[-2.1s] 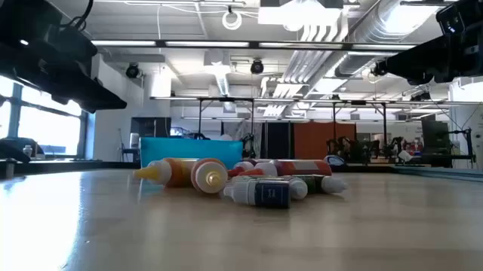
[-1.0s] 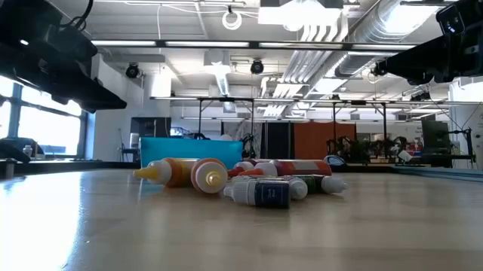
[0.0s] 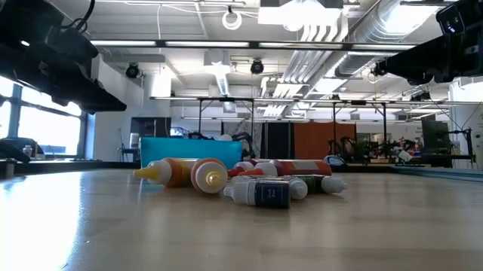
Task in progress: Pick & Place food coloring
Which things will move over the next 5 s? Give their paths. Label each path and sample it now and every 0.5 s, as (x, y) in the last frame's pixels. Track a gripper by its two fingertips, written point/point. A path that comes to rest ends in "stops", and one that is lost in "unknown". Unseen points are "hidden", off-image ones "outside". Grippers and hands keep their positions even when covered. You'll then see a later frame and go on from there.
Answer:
robot's left gripper: (124, 111)/(118, 107) (133, 92)/(127, 88) (139, 70)/(133, 61) (140, 67)/(136, 57) (158, 59)/(156, 52) (151, 80)/(146, 68) (136, 120)/(134, 111) (156, 133)/(161, 121) (167, 131)/(176, 116) (168, 136)/(178, 126) (156, 160)/(165, 155)
robot's right gripper: (386, 65)/(379, 67) (386, 65)/(379, 67) (386, 66)/(379, 66) (393, 33)/(384, 40) (391, 16)/(384, 20) (399, 7)/(390, 10) outside/(389, 2) outside outside (341, 61)/(331, 64) (322, 93)/(315, 94)

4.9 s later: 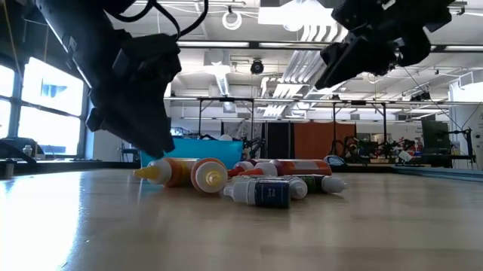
yellow food coloring bottle: (172, 172) (172, 172) (167, 172) (168, 172) (171, 163) (176, 120) (182, 78) (175, 113) (173, 136) (159, 144) (148, 147)
teal plastic bin: (191, 158) (191, 158) (191, 158) (191, 158) (191, 158) (191, 158) (191, 158) (191, 158) (191, 158) (185, 158) (174, 158)
robot's left gripper: (160, 158)/(170, 152) (153, 161)/(162, 157) (146, 189)/(153, 191) (153, 186)/(160, 188) (159, 183)/(167, 185) (162, 164)/(168, 165) (161, 60)/(163, 61) (163, 108)/(158, 110) (165, 125)/(157, 126) (146, 129)/(137, 130) (140, 129)/(131, 131)
robot's right gripper: (325, 88)/(316, 90) (319, 98)/(312, 100) stops

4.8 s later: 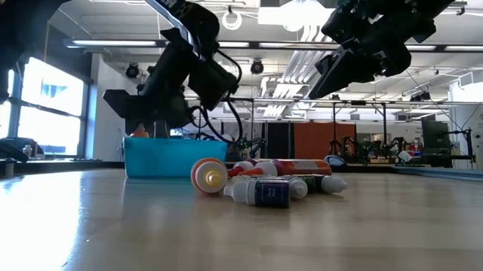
red food coloring bottle: (291, 169) (291, 169) (291, 169) (291, 169) (291, 169) (291, 169) (291, 169) (291, 169) (293, 169) (305, 170) (286, 146)
robot's left gripper: (137, 130)/(129, 132) (145, 127)/(131, 130) (152, 122)/(136, 128) (169, 101)/(167, 109) (166, 37)/(174, 30) (194, 68)/(205, 45) (200, 74)/(209, 51) (200, 76)/(207, 59) (198, 78)/(204, 61) (196, 80)/(201, 64) (196, 74)/(205, 55)
robot's right gripper: (317, 97)/(310, 99) (317, 97)/(310, 99) (317, 97)/(309, 99) (313, 93)/(306, 95) (314, 89)/(307, 92) (318, 96)/(306, 99) (304, 126)/(295, 125) (298, 141)/(285, 140) (276, 164)/(261, 160) (286, 189)/(271, 183) (275, 173)/(265, 167)

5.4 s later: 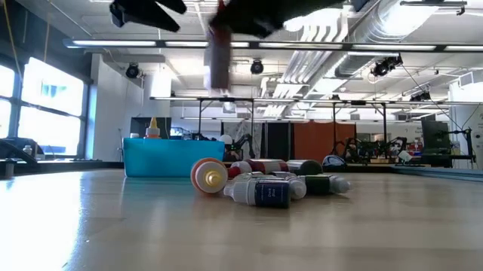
red food coloring bottle: (220, 53) (183, 87) (155, 127) (150, 145) stops
orange bottle with yellow tip: (209, 175) (209, 175) (209, 175) (209, 175) (209, 175) (209, 175) (209, 175) (209, 175) (210, 175) (212, 167) (194, 131)
robot's left gripper: (180, 27)/(186, 10) (165, 4)/outside (160, 6)/outside (159, 9)/outside (159, 9)/outside (156, 14)/(160, 0) stops
robot's right gripper: (208, 25)/(208, 29) (177, 63)/(182, 67) (143, 114)/(151, 115) (137, 127)/(146, 129) (137, 105)/(147, 107) (227, 36)/(213, 46) (264, 99)/(227, 84) (227, 104)/(193, 92) (241, 153)/(207, 141) (218, 187)/(190, 172) (214, 186)/(193, 175)

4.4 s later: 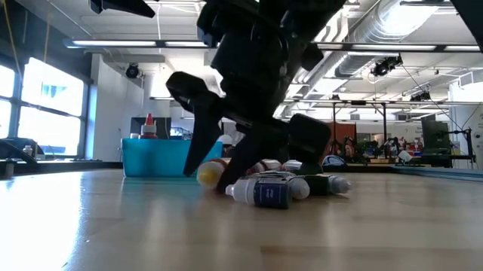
orange bottle with yellow tip: (215, 174) (197, 138) (180, 102) (171, 29) (163, 68) (152, 114) (149, 126) (157, 145) (158, 146) (158, 146) (151, 146)
robot's left gripper: (156, 14)/outside (156, 14)/outside (156, 15)/outside (155, 14)/(163, 0) (149, 19)/(157, 12) (145, 14)/(155, 10) (146, 14)/(156, 9) (146, 14)/(156, 9) (146, 18)/(156, 11) stops
robot's right gripper: (220, 189)/(192, 174) (215, 186)/(191, 173) (195, 164)/(180, 154) (154, 3)/(153, 4) (151, 55)/(154, 57) (141, 88)/(147, 91) (134, 100)/(140, 102) (132, 104)/(140, 107) (163, 78)/(167, 80) (176, 139)/(176, 139) (159, 144)/(159, 144)

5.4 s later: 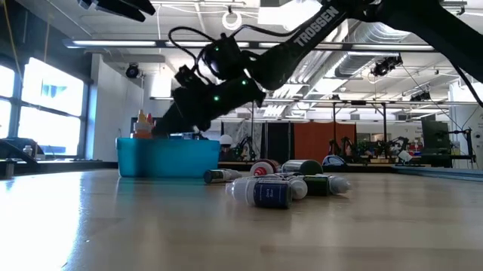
red food coloring bottle: (149, 147) (147, 147) (147, 147) (146, 147) (145, 147) (143, 147) (142, 147) (140, 147) (138, 147) (136, 147) hidden
orange bottle with yellow tip: (144, 145) (149, 146) (149, 146) (148, 146) (146, 146) (145, 145) (139, 145) (133, 144) (131, 144) (130, 144) (126, 145)
robot's left gripper: (146, 18)/(155, 12) (148, 26)/(157, 20) (182, 65)/(183, 65) (184, 134)/(184, 134) (161, 150)/(161, 150) (170, 150)/(170, 150) (153, 155)/(153, 155) (163, 153)/(163, 153) (153, 151)/(153, 151) (154, 155)/(154, 155) (134, 153)/(134, 153)
robot's right gripper: (150, 130)/(150, 130) (171, 80)/(171, 80) outside outside outside stops

